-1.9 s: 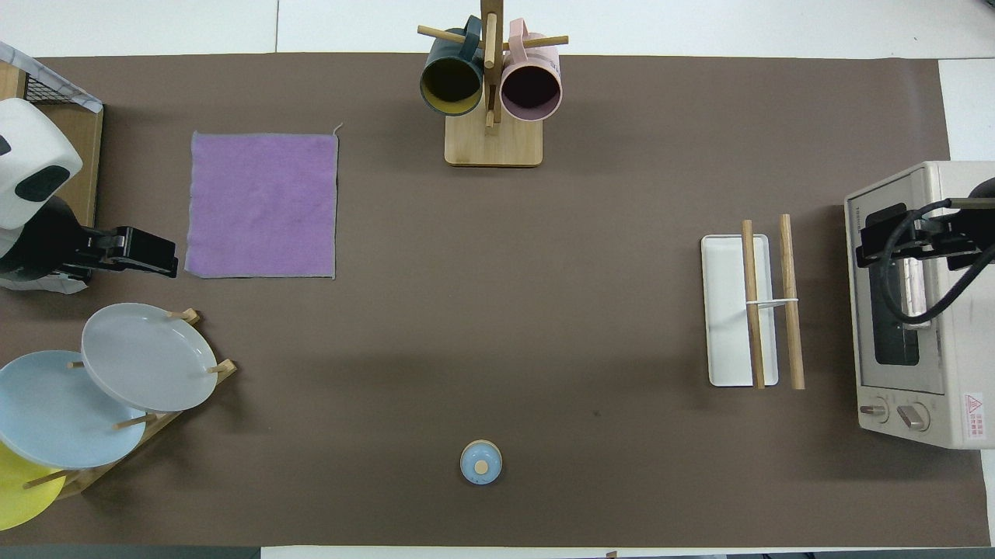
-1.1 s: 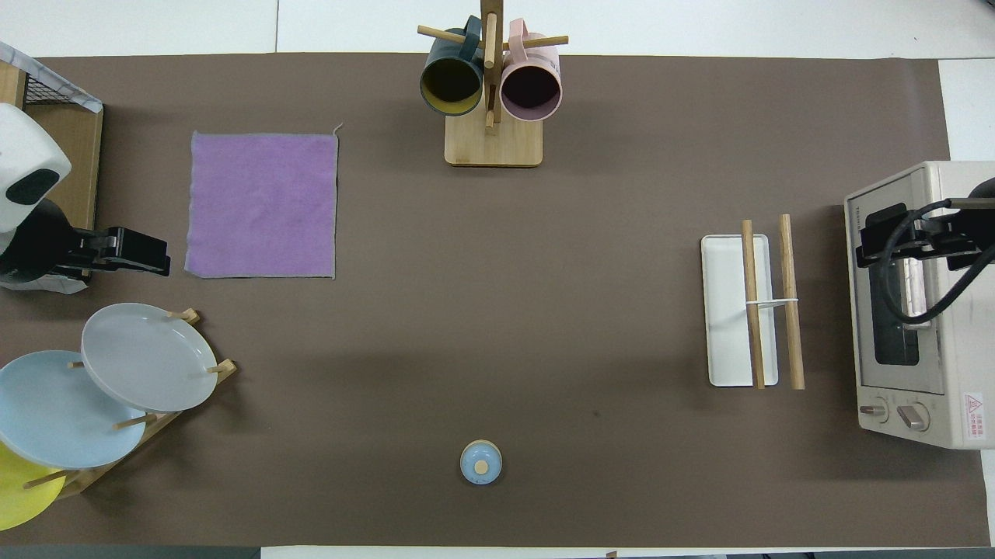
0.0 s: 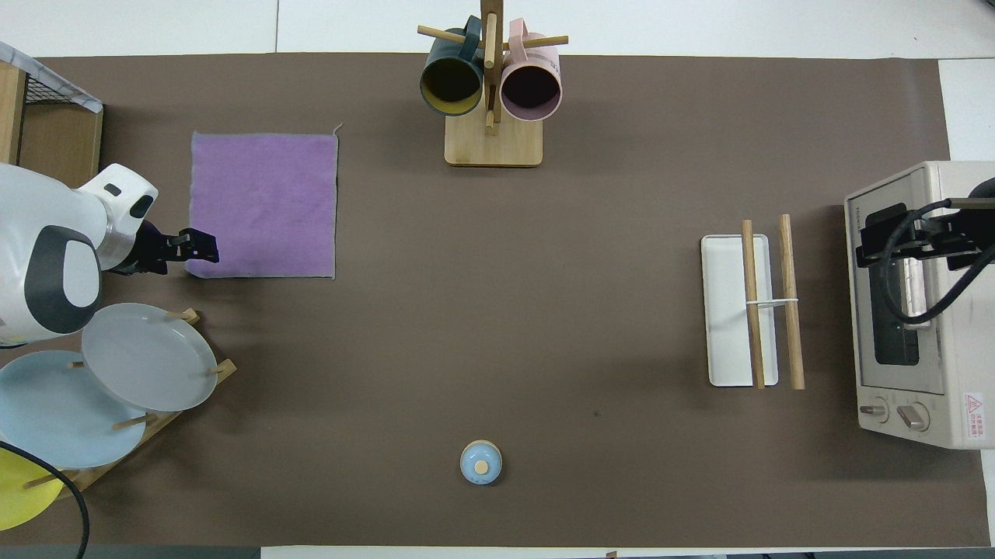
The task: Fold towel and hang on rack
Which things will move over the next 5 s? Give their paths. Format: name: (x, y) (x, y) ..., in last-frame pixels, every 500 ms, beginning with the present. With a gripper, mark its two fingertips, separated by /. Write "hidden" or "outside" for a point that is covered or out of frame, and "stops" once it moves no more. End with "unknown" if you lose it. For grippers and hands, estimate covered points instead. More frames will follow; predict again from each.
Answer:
purple and grey towel: (263, 205) (263, 205) (263, 205) (263, 205) (264, 204) (290, 209) (313, 215) stops
robot's left gripper: (212, 254)/(164, 266) (212, 257)/(172, 269) (207, 259)/(181, 267) (196, 263)/(195, 263) (195, 258)/(194, 258) (258, 241)/(257, 240) (325, 284)/(324, 283) (340, 288)/(313, 275) (302, 257)/(247, 244) (294, 243)/(247, 238) (302, 248)/(263, 244)

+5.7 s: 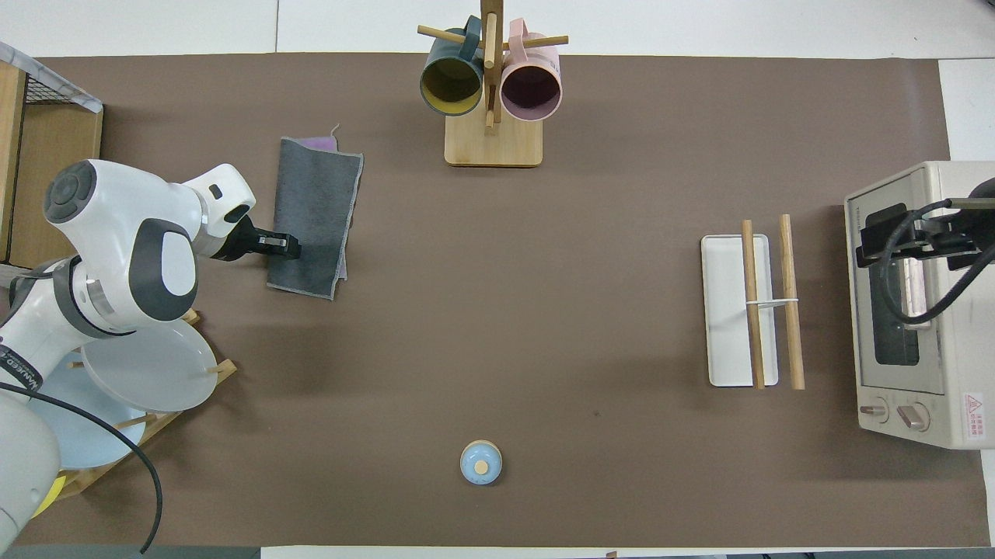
purple and grey towel: (314, 216) (313, 215) (302, 207) (309, 227) (357, 227) (403, 235) (448, 247) (490, 274) stops
robot's left gripper: (297, 249)/(277, 247) (289, 247)/(288, 247) (279, 218)/(278, 218) (299, 205)/(298, 206) (341, 207)/(340, 209) (393, 201)/(393, 203) (461, 222)/(461, 224) (498, 252)/(499, 254) (496, 251)/(496, 253) stops
robot's right gripper: (949, 259)/(864, 257) (949, 259)/(864, 257) (949, 259)/(864, 257) (949, 259)/(864, 257) (949, 259)/(864, 257) (949, 259)/(864, 257) (949, 259)/(863, 257) (823, 260)/(743, 257) (635, 255)/(592, 181) (551, 277)/(530, 196) (553, 287)/(531, 223)

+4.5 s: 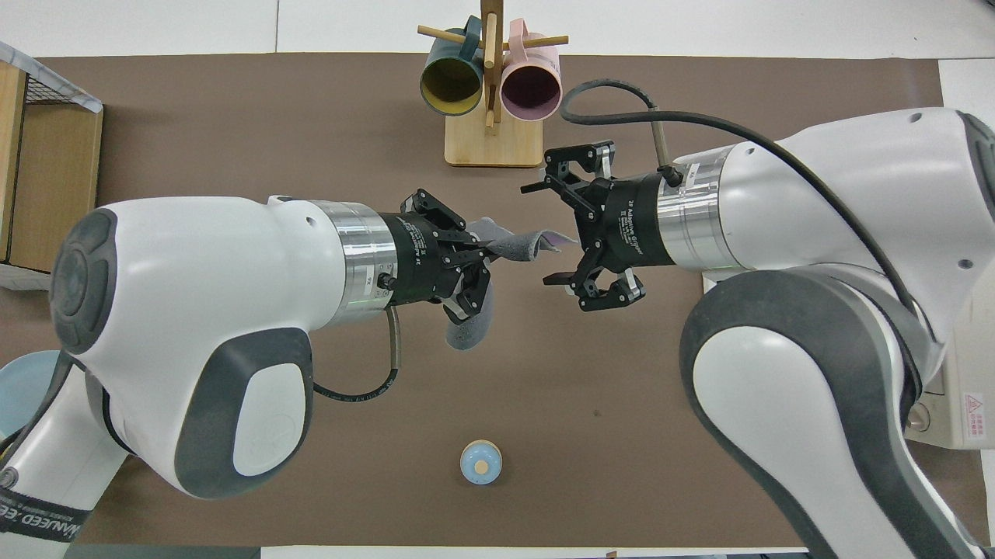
purple and grey towel: (490, 273) (490, 275) (490, 279) (529, 276) (591, 273) (691, 302) (733, 289) (754, 286) (768, 280) (764, 283) (759, 283)
robot's left gripper: (491, 247)/(492, 249) (491, 246)/(492, 248) (491, 246)/(492, 248) (489, 245)/(493, 252) (441, 198)/(468, 269) (333, 159)/(342, 239) (272, 165)/(247, 235) (223, 186)/(168, 231) (171, 226)/(93, 240) (147, 251)/(62, 260) (153, 251)/(69, 259)
robot's right gripper: (550, 276)/(530, 195) (553, 287)/(532, 221) (538, 262)/(536, 257) (556, 255)/(556, 253) (610, 260)/(609, 258) (698, 276)/(696, 275) (780, 262)/(779, 262) (825, 264)/(824, 264) (859, 271)/(858, 271) (873, 271)/(849, 276) (909, 261)/(843, 274)

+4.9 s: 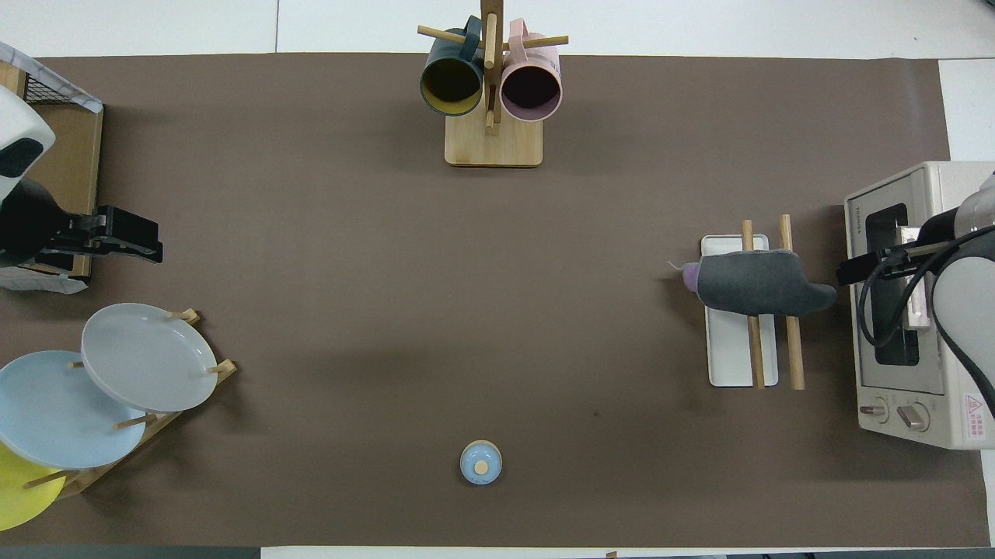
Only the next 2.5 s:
robot's right gripper: (905, 264)/(843, 275) (930, 242)/(857, 261) (945, 249)/(861, 265) (949, 260)/(861, 267) (960, 254)/(872, 259) (963, 251)/(874, 256)

